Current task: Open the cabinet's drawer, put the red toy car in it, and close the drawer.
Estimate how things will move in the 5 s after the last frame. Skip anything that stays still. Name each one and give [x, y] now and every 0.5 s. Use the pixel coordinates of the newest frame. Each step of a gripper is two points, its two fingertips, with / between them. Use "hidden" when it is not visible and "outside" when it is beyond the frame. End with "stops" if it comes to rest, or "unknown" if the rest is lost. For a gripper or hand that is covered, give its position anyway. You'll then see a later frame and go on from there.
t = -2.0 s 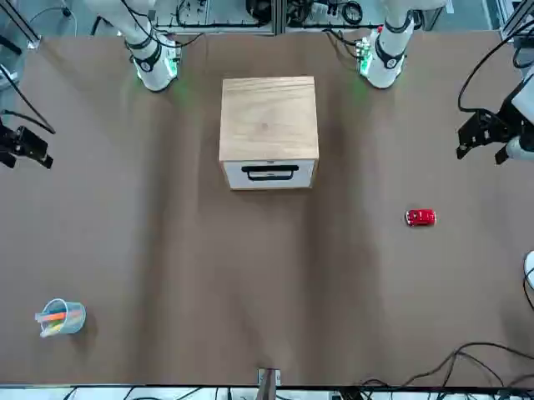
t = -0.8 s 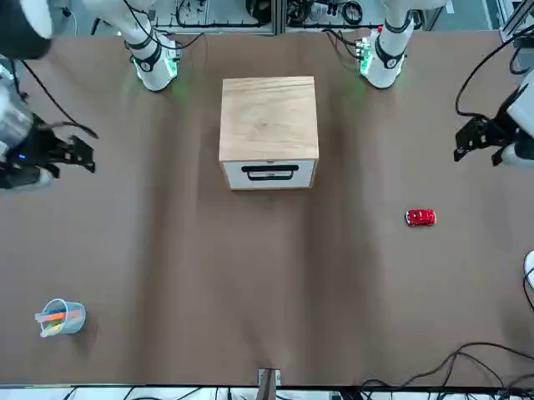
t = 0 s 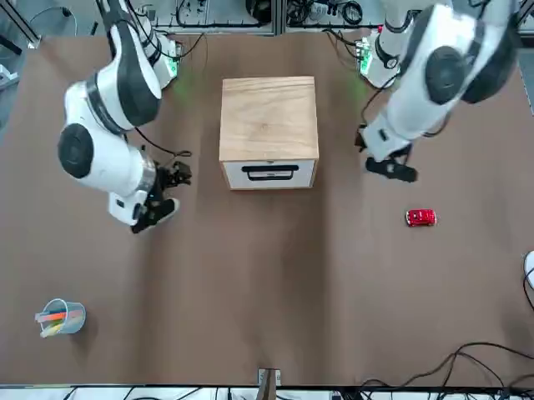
left gripper: [189, 181]/[169, 188] [214, 188]/[195, 202] [232, 191]/[217, 214] [240, 185]/[232, 211] [247, 180]/[245, 207] [249, 176]/[251, 197] [251, 172]/[257, 188] [253, 172]/[258, 182] [255, 172]/[259, 177] [255, 175]/[259, 181] [255, 179]/[259, 184]
right gripper: [359, 150]/[385, 160] [325, 152]/[347, 162] [309, 155]/[330, 164] [304, 156]/[324, 165] [300, 156]/[320, 165] stops

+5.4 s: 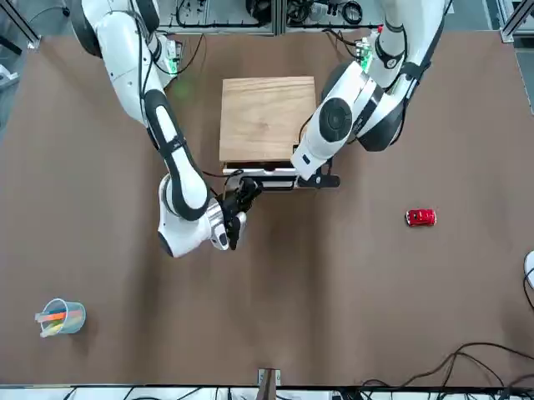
white-fronted wooden drawer: [269, 148] [269, 153] [269, 157] [269, 160] [269, 165] [269, 170] [269, 174] [269, 179] stops
left gripper: [255, 182]/[259, 187] [256, 188]/[259, 193] [256, 193]/[259, 198] [256, 196]/[259, 201] [256, 202]/[259, 207] [256, 207]/[259, 212] [255, 212]/[258, 217] [253, 217]/[255, 230] [250, 218]/[250, 241] [238, 236]/[231, 258] [206, 249]/[194, 270]

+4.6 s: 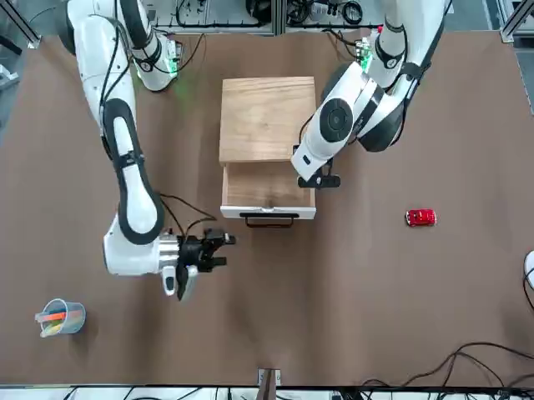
left gripper: [235, 240]/[226, 262] [199, 251]/[186, 272] [163, 251]/[145, 267] [120, 242]/[94, 255] [98, 234]/[69, 243] [90, 232]/[59, 239] [83, 231]/[52, 238] [82, 220]/[49, 225] [85, 200]/[52, 205] [79, 186]/[44, 188] [72, 174]/[36, 176]
right gripper: [300, 156]/[320, 165] [300, 157]/[321, 168] [344, 183]/[368, 197] [396, 211]/[417, 228] [424, 201]/[429, 233] [424, 200]/[426, 233] [420, 203]/[422, 233] [419, 208]/[423, 228] [422, 210]/[425, 229] [428, 212]/[431, 231] [413, 207]/[415, 227]

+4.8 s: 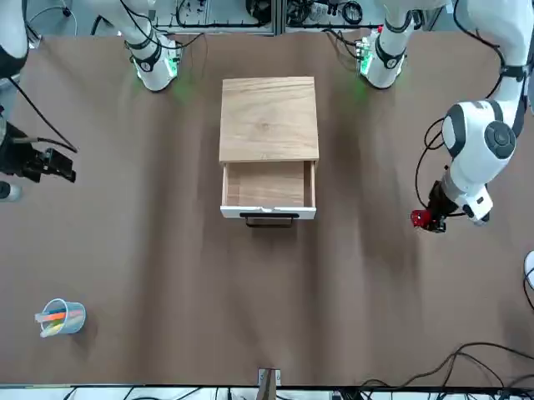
red toy car: [426, 219] [385, 212] [330, 191] [307, 187] [285, 182] [283, 187] [281, 192] stops
left gripper: [74, 178]/[38, 180] [68, 168]/[32, 169] [71, 169]/[34, 170] [71, 169]/[35, 170] [72, 169]/[35, 170] [72, 170]/[36, 170] [72, 170]/[36, 170] [75, 170]/[39, 171] [86, 169]/[50, 173] [139, 186]/[108, 188] [194, 202]/[176, 202]
right gripper: [428, 210]/[431, 230] [390, 202]/[391, 223] [334, 182]/[331, 201] [311, 177]/[308, 197] [288, 173]/[285, 193] [286, 179]/[284, 199] [284, 183]/[281, 204] [288, 178]/[285, 203] [302, 170]/[299, 199] [348, 170]/[339, 202] [404, 166]/[387, 194]

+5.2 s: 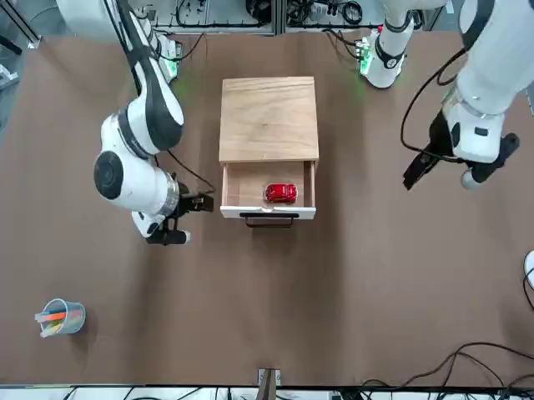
white-fronted wooden drawer: [269, 180] [269, 180] [269, 180] [269, 180] [269, 179] [269, 172] [269, 163] [269, 154] [269, 150] [269, 146] [269, 143]
red toy car: [280, 193] [280, 193] [280, 193] [280, 193] [280, 193] [280, 185] [280, 176] [280, 168] hidden hidden hidden
left gripper: [213, 205]/[200, 206] [229, 211]/[220, 212] [241, 214]/[234, 216] [243, 213]/[239, 216] [243, 213]/[239, 215] [244, 205]/[240, 207] [245, 195]/[241, 198] [246, 186]/[242, 188] [247, 180]/[243, 183] [248, 175]/[243, 178] [243, 176]/[237, 180]
right gripper: [427, 163]/[407, 188] [450, 164]/[421, 177] [469, 165]/[433, 168] [474, 166]/[436, 165] [474, 167]/[436, 164] stops

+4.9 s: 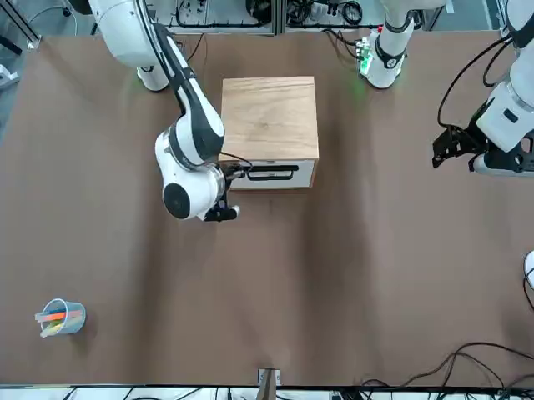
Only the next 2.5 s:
left gripper: [249, 170]/[244, 174] [219, 199]/[212, 203] [182, 227]/[174, 230] [118, 244]/[110, 245] [68, 230]/[60, 229] [61, 206]/[53, 204]

